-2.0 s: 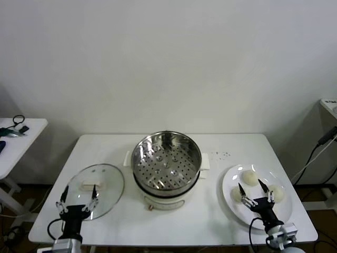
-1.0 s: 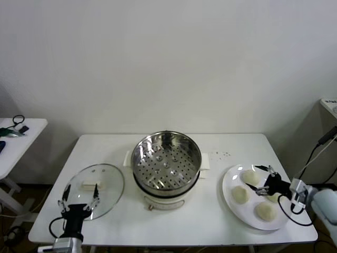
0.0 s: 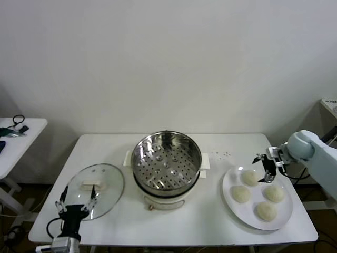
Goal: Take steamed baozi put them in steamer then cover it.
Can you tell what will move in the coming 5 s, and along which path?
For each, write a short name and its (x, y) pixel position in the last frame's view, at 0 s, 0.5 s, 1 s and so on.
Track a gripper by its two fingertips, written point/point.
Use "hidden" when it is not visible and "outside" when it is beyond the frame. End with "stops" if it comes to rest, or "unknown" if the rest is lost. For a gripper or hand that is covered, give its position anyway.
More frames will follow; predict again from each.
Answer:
white baozi: (251, 178) (251, 178) (251, 178) (251, 177) (248, 169) (225, 142) (192, 130) (176, 137) (165, 149) stops
robot's left gripper: (67, 186)/(93, 185) (66, 189)/(92, 188) (67, 190)/(93, 188) (67, 192)/(92, 190) (63, 194)/(89, 192) (63, 195)/(89, 192) (63, 196)/(89, 193) (64, 198)/(90, 195) stops
robot's right gripper: (253, 167)/(258, 186) (252, 170)/(259, 188) (249, 170)/(256, 187) (251, 172)/(257, 186) (244, 160)/(251, 174) (213, 131)/(226, 142) (177, 127)/(194, 132) (160, 141)/(176, 141) (159, 151)/(175, 149) (158, 151)/(177, 149) (164, 140)/(183, 143)

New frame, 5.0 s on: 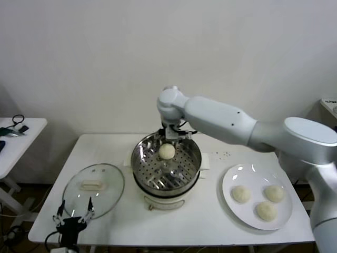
white baozi: (241, 194) (241, 194) (241, 194) (241, 194) (240, 192) (238, 183) (236, 173) (229, 158) (199, 130) (162, 139) (151, 157)
robot's left gripper: (63, 200)/(89, 196) (64, 197)/(90, 194) (62, 199)/(88, 196) (61, 204)/(87, 201) (59, 207)/(86, 203) (62, 206)/(88, 203) (61, 208)/(87, 205) (65, 207)/(91, 204) stops
robot's right gripper: (164, 140)/(183, 143) (194, 130)/(207, 146) (227, 153)/(234, 171) (238, 178)/(245, 197) (240, 186)/(247, 205) (239, 187)/(245, 204) (237, 182)/(243, 197) (226, 143)/(230, 157) (190, 120)/(194, 135) (157, 138)/(161, 153) (151, 155)/(156, 170)

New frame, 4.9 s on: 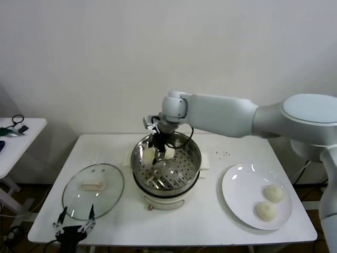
white baozi: (151, 155) (152, 165) (152, 169) stops
white baozi: (266, 211) (266, 211) (266, 211) (266, 211) (266, 211) (266, 211) (266, 211) (261, 202) (254, 190) (247, 178) (217, 145)
robot's right gripper: (151, 152)/(155, 167) (152, 159)/(157, 175) (157, 154)/(163, 171) (184, 141)/(191, 159) (223, 160)/(232, 180) (254, 190)/(263, 211) (264, 200)/(274, 221) (263, 202)/(272, 222) (261, 203)/(269, 219) (240, 170)/(253, 183) (207, 139)/(224, 145)

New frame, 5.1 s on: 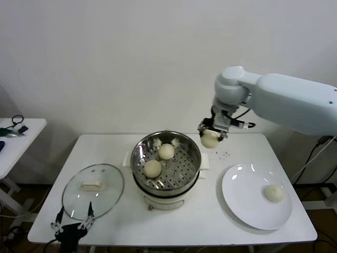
white baozi: (210, 139) (179, 155) (171, 174) (171, 179) stops
white baozi: (274, 193) (274, 193) (274, 193) (274, 193) (274, 193) (274, 193) (274, 193) (274, 193) (273, 193) (272, 192) (256, 176)
robot's left gripper: (62, 206)/(89, 201) (58, 208)/(85, 202) (57, 211)/(84, 205) (57, 214)/(84, 209) (57, 212)/(85, 207) (59, 208)/(86, 204) (59, 209)/(86, 204) (58, 211)/(85, 206) (59, 211)/(86, 206) (59, 210)/(86, 206) (61, 210)/(88, 206)
robot's right gripper: (200, 138)/(217, 143) (171, 158)/(188, 157) (164, 179)/(182, 176) (162, 180)/(183, 177) (167, 156)/(188, 159) (201, 136)/(213, 154) (245, 156)/(252, 175) (268, 178)/(275, 197) (273, 185)/(280, 204) (273, 187)/(279, 202) (260, 172)/(264, 186)

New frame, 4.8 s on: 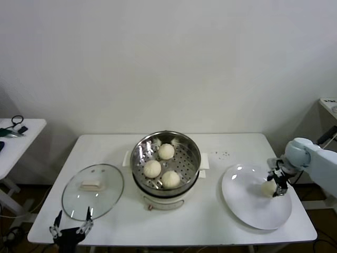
white baozi: (270, 189) (236, 157) (204, 138) (184, 144) (182, 155) (184, 161) stops
robot's left gripper: (60, 210)/(88, 206) (63, 208)/(90, 205) (69, 206)/(96, 204) (71, 202)/(98, 201) (70, 200)/(96, 200) (72, 197)/(98, 196) (73, 196)/(99, 196) (73, 197)/(99, 196) (71, 195)/(97, 193) (69, 191)/(96, 189) (64, 182)/(91, 186)
robot's right gripper: (269, 183)/(274, 198) (238, 149)/(240, 163) (202, 131)/(204, 144) (183, 139)/(186, 152) (183, 151)/(186, 164) (185, 153)/(189, 169) (184, 148)/(188, 165) (183, 135)/(187, 154) (186, 124)/(183, 143) (207, 113)/(195, 129) (228, 124)/(211, 134)

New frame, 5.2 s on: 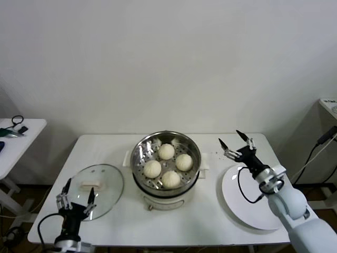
glass lid with white handle: (93, 192) (93, 192) (93, 192) (93, 191) (93, 190) (92, 189) (91, 188) (86, 185) (76, 180) (83, 169) (117, 162)
robot's left gripper: (69, 179)/(92, 186) (85, 176)/(95, 188) (91, 176)/(94, 188) (91, 172)/(93, 185) (90, 168)/(93, 180) (93, 168)/(95, 177) (95, 173)/(96, 175) (90, 170)/(90, 171) (75, 167)/(76, 168) (80, 152)/(81, 153) (116, 141)/(117, 142)
robot's right gripper: (237, 131)/(219, 139) (246, 151)/(228, 156) (246, 157)/(228, 163) (245, 158)/(227, 165) (243, 162)/(225, 168) (243, 164)/(225, 171) (242, 165)/(224, 172) (242, 164)/(224, 170) (241, 162)/(223, 169) (242, 159)/(224, 166) (241, 159)/(224, 166)

